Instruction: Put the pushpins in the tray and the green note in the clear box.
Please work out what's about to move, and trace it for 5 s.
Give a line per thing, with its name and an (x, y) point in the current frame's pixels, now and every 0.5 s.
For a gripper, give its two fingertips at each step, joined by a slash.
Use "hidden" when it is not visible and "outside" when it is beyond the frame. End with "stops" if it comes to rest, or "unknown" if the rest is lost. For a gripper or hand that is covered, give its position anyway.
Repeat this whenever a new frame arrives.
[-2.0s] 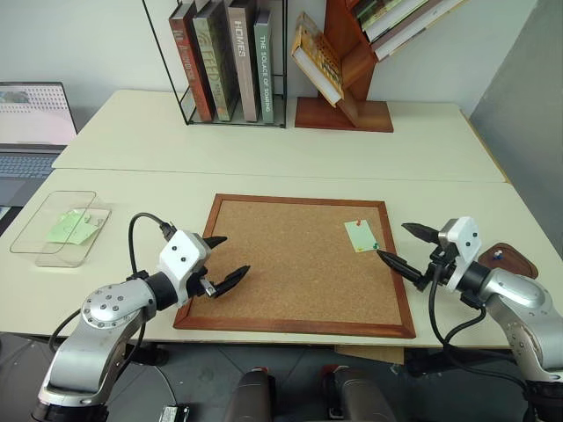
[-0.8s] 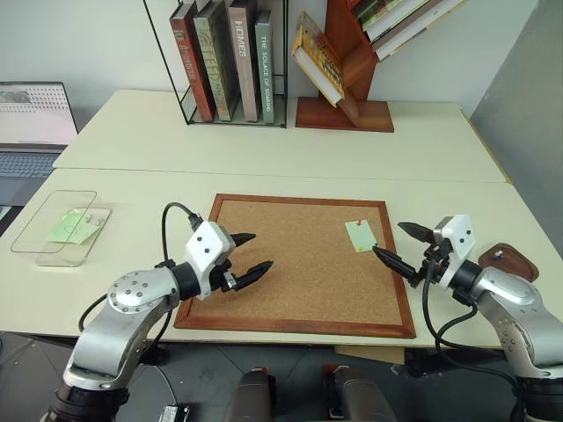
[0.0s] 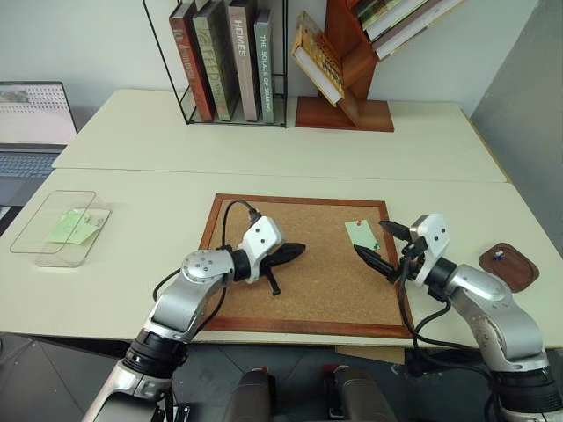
left gripper: (304, 245)/(306, 247) (312, 252)/(314, 254) (311, 252)/(313, 254) (311, 252)/(313, 254) (311, 253)/(312, 255) (311, 254)/(313, 256) stops
right gripper: (354, 245)/(378, 222) (345, 229)/(370, 210) (349, 227)/(363, 216) (352, 222)/(355, 218) (353, 216)/(356, 213) (381, 212)/(383, 209) (454, 241)/(457, 238) (491, 253)/(495, 251) (499, 258)/(504, 254) (499, 255)/(507, 252) (462, 234)/(499, 232)

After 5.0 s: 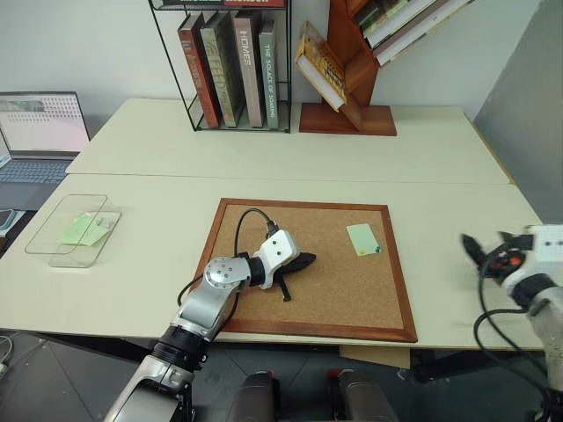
green pushpin: (377, 249) (377, 249) (377, 249) hidden hidden hidden hidden hidden hidden (515, 273) (515, 273)
right gripper: (462, 234)/(499, 232) (374, 253)/(401, 237) (369, 248)/(383, 240) (374, 247)/(377, 244) (374, 233)/(377, 230) (414, 229)/(417, 226) (496, 260)/(499, 257) (509, 258)/(527, 258) (504, 237)/(545, 243) (396, 238)/(425, 222) (347, 258)/(369, 241)

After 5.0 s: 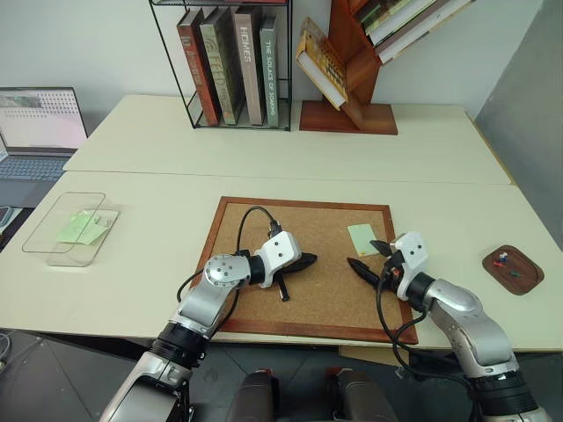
green paper note: (364, 240) (365, 240) (365, 240) (355, 232) (345, 225) (333, 221) (322, 221) (321, 221) (322, 222) (329, 229) (337, 236)
left gripper: (316, 255)/(318, 257) (316, 255)/(318, 257) (316, 256)/(318, 258) (317, 236)/(323, 248) (318, 217)/(328, 239) (322, 200)/(336, 233) (329, 205)/(343, 232) (325, 214)/(337, 228) (332, 225)/(336, 229) (336, 231)/(340, 235) (340, 237)/(344, 240)
right gripper: (347, 258)/(369, 241) (353, 253)/(364, 244) (357, 250)/(360, 247) (349, 237)/(351, 234) (340, 224)/(343, 221) (331, 214)/(333, 211) (322, 214)/(325, 211) (318, 212)/(320, 210) (335, 218)/(338, 215) (401, 240)/(404, 237) (467, 261)/(470, 258)

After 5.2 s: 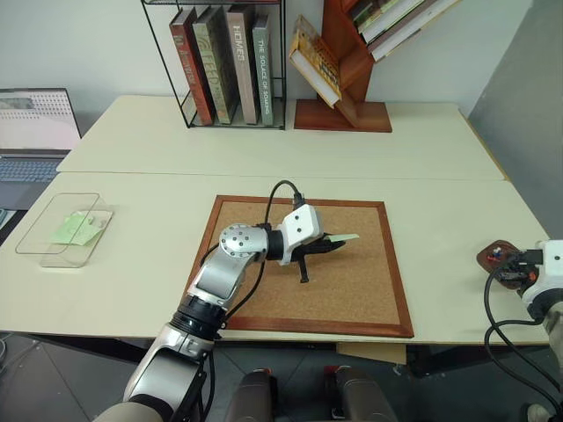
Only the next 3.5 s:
green paper note: (340, 238) (334, 230) (260, 212) (105, 191) (31, 194) hidden hidden hidden
left gripper: (342, 239)/(346, 243) (337, 232)/(340, 235) (265, 214)/(268, 217) (112, 196)/(115, 198) (48, 195)/(52, 198) (85, 172)/(99, 179) (122, 150)/(145, 159) (171, 138)/(199, 152)
right gripper: (494, 270)/(497, 266) (475, 242)/(501, 234) (403, 229)/(437, 208) (298, 241)/(315, 203) (271, 247)/(285, 209) (281, 245)/(297, 207) (292, 242)/(309, 205) (310, 236)/(330, 202)

